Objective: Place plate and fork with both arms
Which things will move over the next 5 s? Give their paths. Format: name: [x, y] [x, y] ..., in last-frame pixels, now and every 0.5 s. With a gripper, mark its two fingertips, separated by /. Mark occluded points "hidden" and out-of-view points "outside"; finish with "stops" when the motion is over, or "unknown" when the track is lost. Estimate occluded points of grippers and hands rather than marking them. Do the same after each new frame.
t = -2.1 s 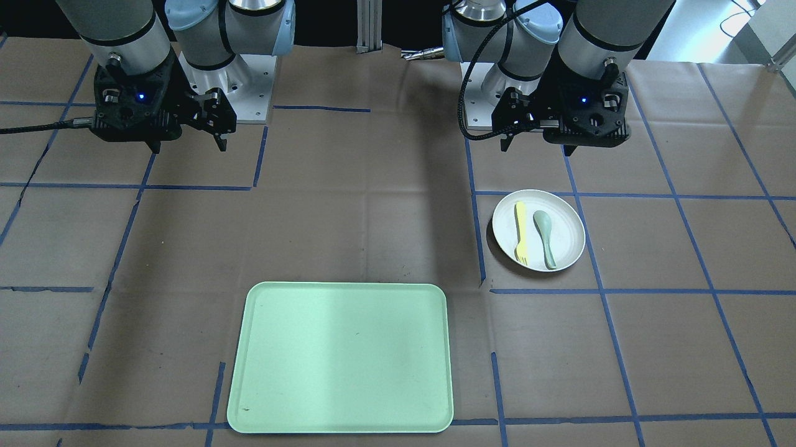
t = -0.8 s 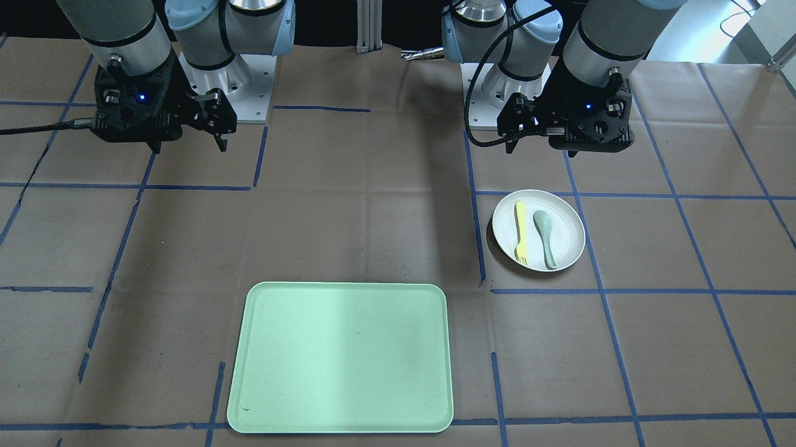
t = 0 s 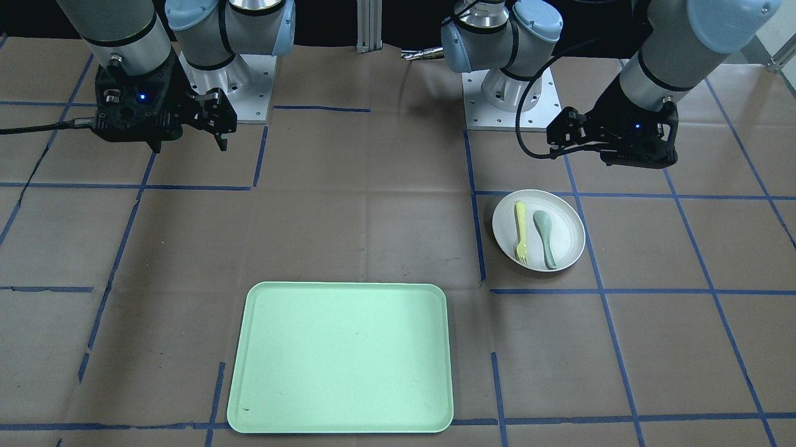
white round plate: [539, 230] [539, 230] [539, 230] [539, 230] [539, 230] [540, 231] [538, 238] [525, 251] [482, 281] [415, 327] [376, 354]
yellow plastic fork: [521, 233] [521, 233] [521, 233] [521, 233] [522, 234] [522, 235] [522, 244] [510, 258] [466, 287] [401, 335] [362, 360]
grey-green spoon: [545, 237] [545, 237] [545, 237] [545, 237] [545, 237] [546, 237] [544, 244] [532, 256] [491, 286] [427, 331] [389, 357]
robot's left gripper: [605, 162]/[555, 157] [632, 187]/[589, 181] [614, 220]/[578, 214] [601, 234]/[569, 228] [596, 238]/[570, 234] [584, 237]/[576, 235] [578, 236]/[577, 236] [570, 244]/[569, 244] [530, 274]/[528, 274] [467, 322]/[466, 322] [422, 353]/[420, 353]

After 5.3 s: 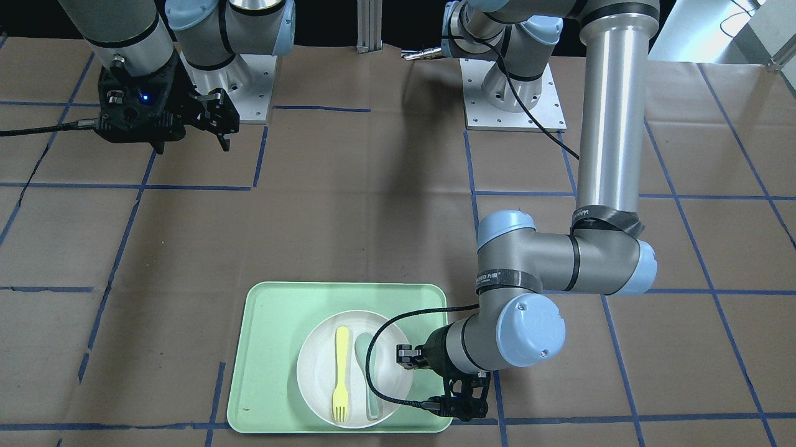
yellow plastic fork: [341, 374] [337, 365] [335, 359] stops
robot's left gripper: [411, 362]/[409, 362] [402, 356]/[400, 356] [413, 341]/[396, 339] [485, 268]/[432, 263] [541, 165]/[482, 161] [550, 151]/[491, 146] [545, 155]/[488, 150] stops
robot's right gripper: [226, 149]/[166, 151] [225, 149]/[165, 151] [226, 149]/[165, 151] [226, 149]/[165, 151] [226, 151]/[165, 153] [236, 171]/[175, 171] [277, 227]/[216, 227] [323, 291]/[265, 289] [336, 333]/[283, 330] [346, 348]/[299, 346] [341, 348]/[309, 347]

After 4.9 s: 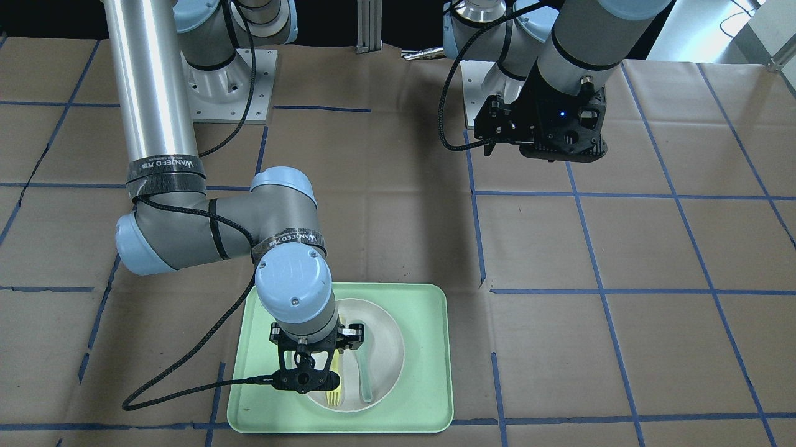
yellow plastic fork: [335, 359] [335, 359] [335, 359] [334, 359] [333, 359] [332, 359] [332, 359] [330, 358] [301, 340] [284, 340] [274, 349]
robot's right gripper: [340, 349]/[308, 348] [344, 347]/[316, 346] [346, 347]/[319, 346] [346, 351]/[319, 350] [346, 353]/[320, 352] [341, 353]/[324, 352] [339, 353]/[330, 353] [341, 351]/[332, 351] [322, 332]/[313, 332] [266, 325]/[256, 325] [268, 347]/[259, 347]

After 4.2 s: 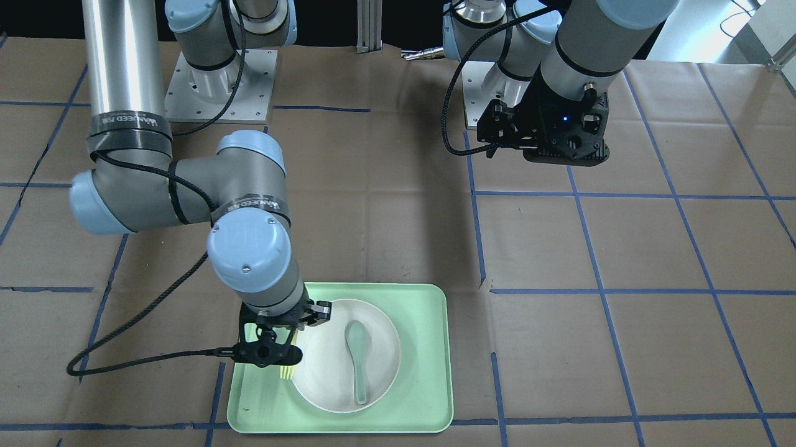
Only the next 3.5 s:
yellow plastic fork: [291, 334] [281, 343] [271, 352] [264, 359] stops
robot's right gripper: [303, 326]/[293, 325] [263, 334]/[253, 333] [268, 349]/[259, 349] [277, 351]/[241, 349] [260, 296]/[203, 295] [229, 213]/[169, 212] [228, 174]/[170, 173] [225, 171]/[167, 168]

